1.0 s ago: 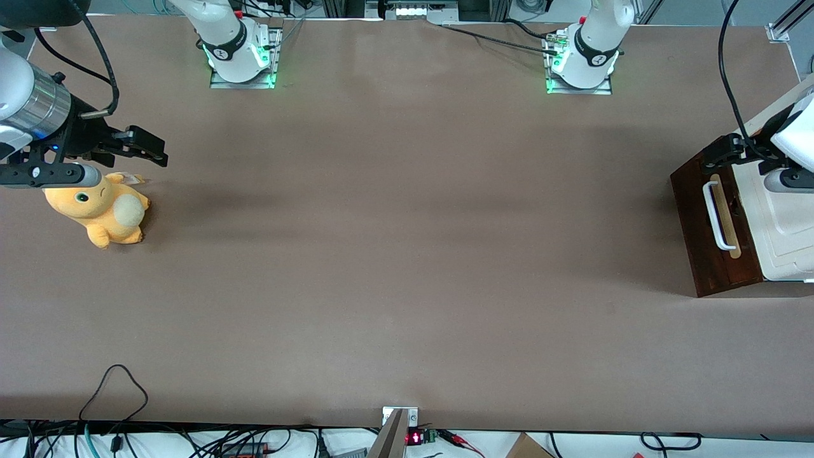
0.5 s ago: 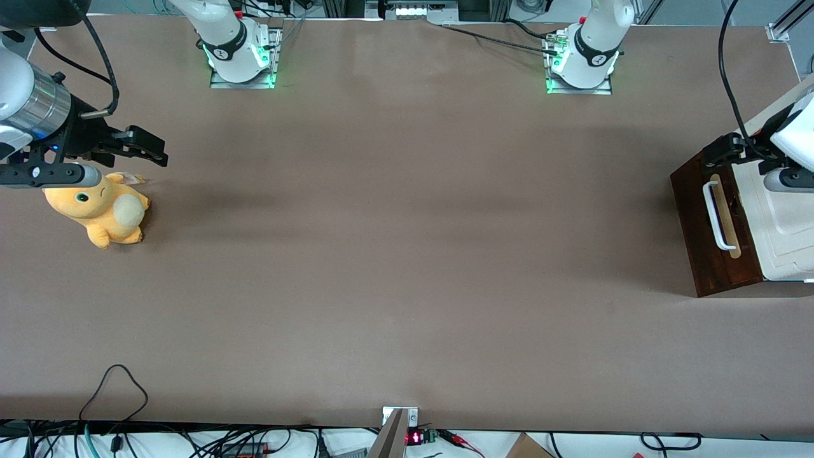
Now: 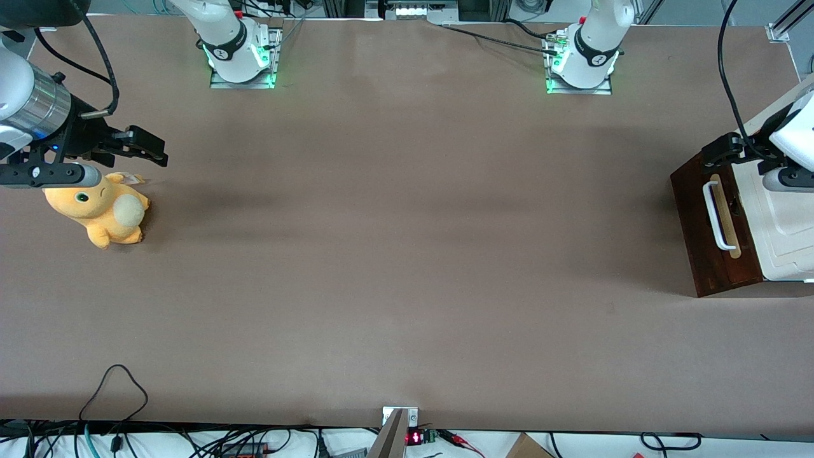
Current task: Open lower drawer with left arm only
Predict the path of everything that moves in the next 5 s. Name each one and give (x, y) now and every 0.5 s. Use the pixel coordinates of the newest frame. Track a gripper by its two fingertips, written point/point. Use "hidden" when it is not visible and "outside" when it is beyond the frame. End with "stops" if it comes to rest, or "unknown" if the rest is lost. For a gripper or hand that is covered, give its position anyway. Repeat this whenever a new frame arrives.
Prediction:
gripper: (706, 168)/(759, 170) (706, 166)/(760, 171) (715, 168)/(776, 167) (685, 178)/(736, 164) (681, 191)/(720, 181) (691, 205)/(725, 197) (690, 209)/(721, 199) (698, 208)/(727, 197) (709, 207)/(730, 200) stops

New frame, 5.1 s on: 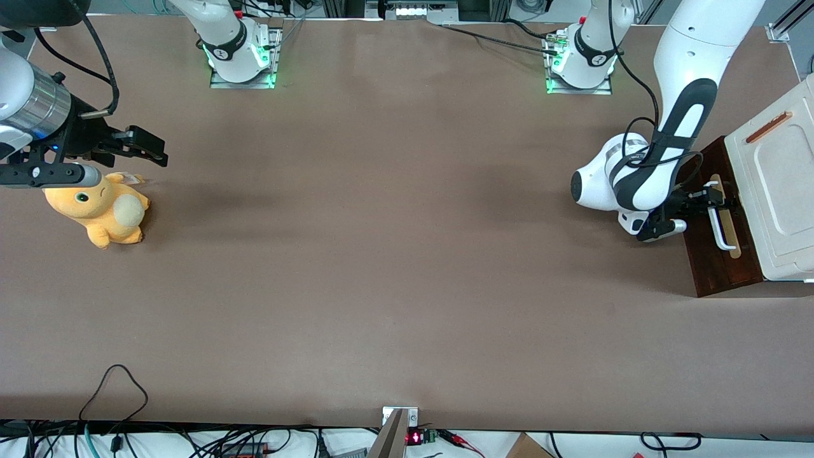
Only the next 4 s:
dark wooden drawer with white handle: (759, 215) (759, 215) (753, 215) (743, 216) (733, 217) (723, 217) (716, 218) stops
gripper: (715, 210)/(732, 204) (717, 211)/(725, 209) (716, 212)/(722, 210) (703, 214)/(709, 212) (690, 215)/(696, 213) (678, 216)/(684, 214) (663, 223)/(671, 221) (629, 227)/(659, 222) (623, 219)/(669, 209)

